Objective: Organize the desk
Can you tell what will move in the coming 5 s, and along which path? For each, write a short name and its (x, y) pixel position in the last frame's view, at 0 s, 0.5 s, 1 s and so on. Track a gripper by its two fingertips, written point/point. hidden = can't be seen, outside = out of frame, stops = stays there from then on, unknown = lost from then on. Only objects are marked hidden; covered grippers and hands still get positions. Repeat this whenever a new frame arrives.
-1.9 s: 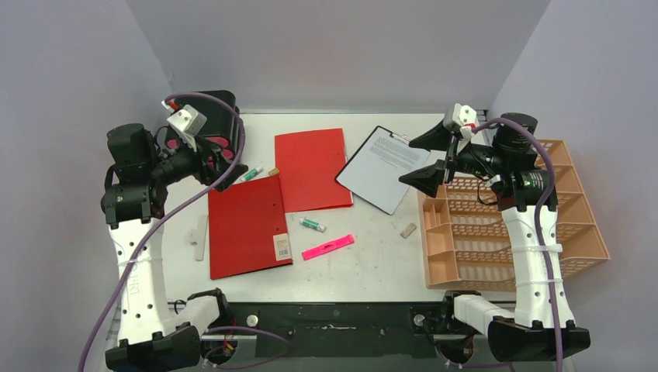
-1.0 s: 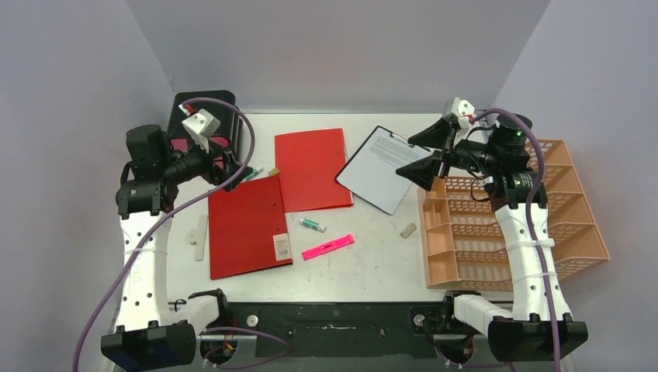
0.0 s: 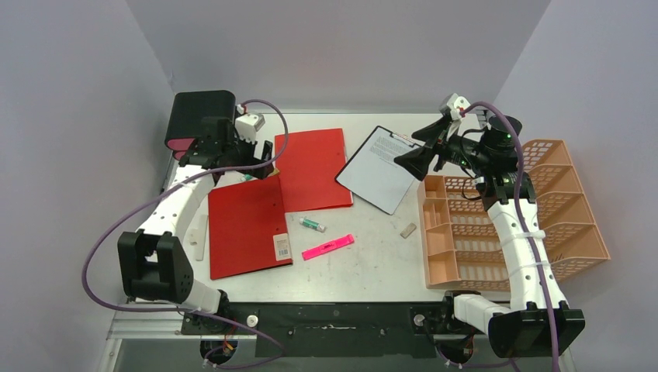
robot's left gripper: (248, 158)/(273, 168) (256, 165)/(280, 176) (265, 169)/(288, 181) (283, 170)/(304, 183) (308, 163)/(325, 172) (328, 168)/(345, 171) (334, 176)/(350, 176) (341, 180)/(351, 178) (341, 182)/(347, 180) (343, 180)/(347, 178) (347, 182)/(347, 182)

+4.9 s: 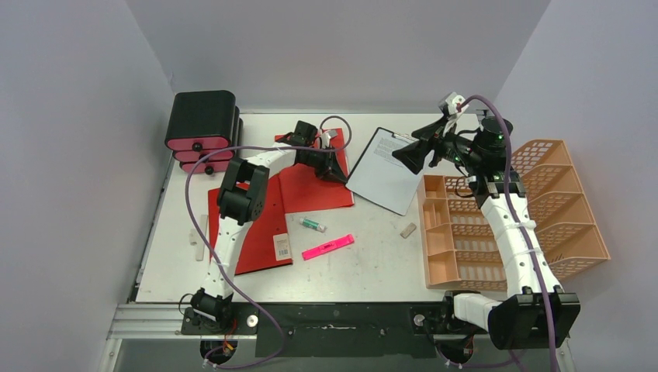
black clipboard with paper: (390, 171) (384, 173) (363, 181) (356, 185) (351, 185) (350, 185) (350, 185) (350, 185) (352, 186) (354, 173) (353, 185)
robot's left gripper: (347, 182)/(347, 182) (340, 181)/(340, 180) (318, 185)/(318, 185) (306, 191)/(307, 191) (295, 189)/(296, 190) (295, 186)/(296, 186) (293, 174)/(304, 174) (308, 185)/(317, 183) (320, 188)/(320, 187) (320, 173)/(321, 173) (322, 175)/(322, 175)
robot's right gripper: (394, 152)/(412, 133) (391, 147)/(411, 132) (387, 139)/(404, 124) (383, 154)/(393, 144) (375, 153)/(385, 147) (376, 148)/(388, 146) (378, 148)/(391, 146) (378, 154)/(391, 151) (379, 155)/(392, 152) (390, 141)/(404, 133) (409, 133)/(420, 112)

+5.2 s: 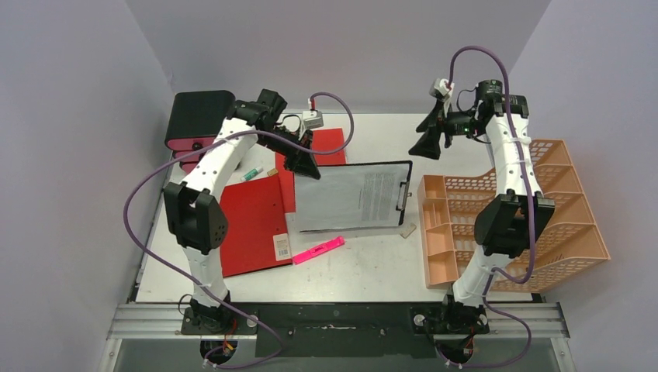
black clipboard with paper: (353, 196) (347, 197) (347, 192) (347, 191) (354, 175) (364, 155) (364, 164) (360, 165) (353, 173) (351, 163) (349, 153)
robot's left gripper: (321, 176)/(321, 177) (322, 172)/(322, 173) (321, 170)/(322, 171) (322, 169)/(322, 169) (321, 165)/(323, 171) (296, 135)/(307, 156) (329, 115)/(341, 149) (348, 131)/(355, 165) (363, 161)/(363, 162) (356, 139)/(356, 140) (342, 127)/(343, 128)
robot's right gripper: (409, 152)/(416, 130) (413, 195)/(417, 172) (407, 204)/(406, 183) (395, 199)/(394, 189) (395, 196)/(395, 193) (414, 163)/(415, 159) (406, 164)/(406, 160) (401, 168)/(401, 163) (398, 169)/(399, 164) (418, 141)/(443, 113) (412, 120)/(434, 97)

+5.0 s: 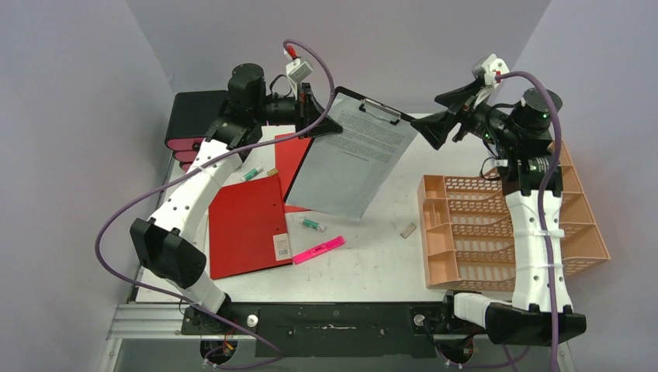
black clipboard with paper: (350, 153) (349, 156) (353, 155) (362, 154) (371, 153) (417, 136) (479, 114) (465, 122) (394, 159) (357, 173) (375, 138)
robot's left gripper: (342, 127)/(343, 127) (336, 129)/(336, 130) (337, 130)/(337, 131) (338, 130)/(337, 131) (336, 120)/(337, 139) (295, 117)/(307, 133) (281, 137)/(299, 153) (276, 136)/(296, 151) stops
robot's right gripper: (412, 121)/(435, 97) (407, 131)/(418, 101) (399, 117)/(403, 87) (384, 120)/(383, 99) (385, 114)/(384, 111) (446, 96)/(447, 93) (521, 98)/(525, 94) (521, 99)/(524, 96) (420, 114)/(419, 112) (374, 125)/(374, 124) (381, 93)/(384, 91)

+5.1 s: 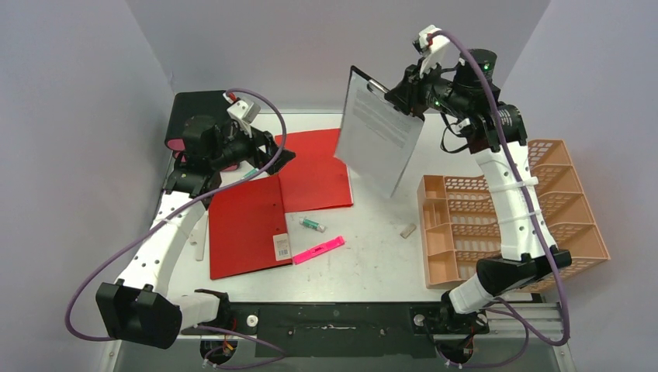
black clipboard with paper: (379, 132) (429, 149) (446, 167) (457, 173) (464, 166) (465, 158) (466, 152) (467, 147) (474, 147) (483, 149) (484, 152)
robot's left gripper: (273, 137)/(294, 152) (289, 124)/(306, 146) (360, 100)/(365, 133) (391, 101)/(390, 131) (395, 93)/(391, 118) (363, 105)/(367, 127) (352, 109)/(359, 134) (352, 115)/(359, 139) (352, 118)/(359, 141) (355, 120)/(362, 144) (376, 100)/(380, 129)
robot's right gripper: (387, 94)/(390, 92) (415, 125)/(418, 122) (434, 141)/(437, 137) (443, 145)/(445, 140) (439, 133)/(440, 128) (439, 129)/(440, 125) (442, 126)/(443, 122) (445, 119)/(446, 115) (465, 128)/(466, 124) (467, 131)/(468, 127) (467, 143)/(468, 138)

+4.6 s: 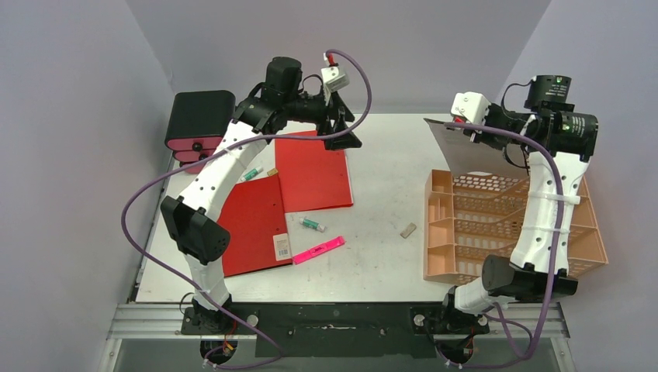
black clipboard with paper: (485, 149) (484, 153) (482, 157) (486, 158) (489, 161) (488, 160) (493, 168) (500, 175) (507, 176) (514, 178) (519, 176)
robot's left gripper: (355, 119)/(362, 143) (391, 95)/(393, 124) (417, 115)/(415, 140) (438, 128)/(432, 152) (437, 136)/(436, 143) (442, 141)/(441, 141) (453, 146)/(453, 147) (456, 141)/(458, 162) (451, 137)/(455, 161) (405, 113)/(414, 134) (340, 115)/(355, 136)
robot's right gripper: (469, 131)/(470, 127) (466, 144)/(468, 139) (467, 144)/(468, 140) (469, 146)/(470, 141) (466, 148)/(468, 144) (465, 151)/(478, 126) (468, 128)/(503, 97) (471, 119)/(510, 93) (478, 131)/(513, 103) (479, 174)/(501, 142) (498, 168)/(523, 139)

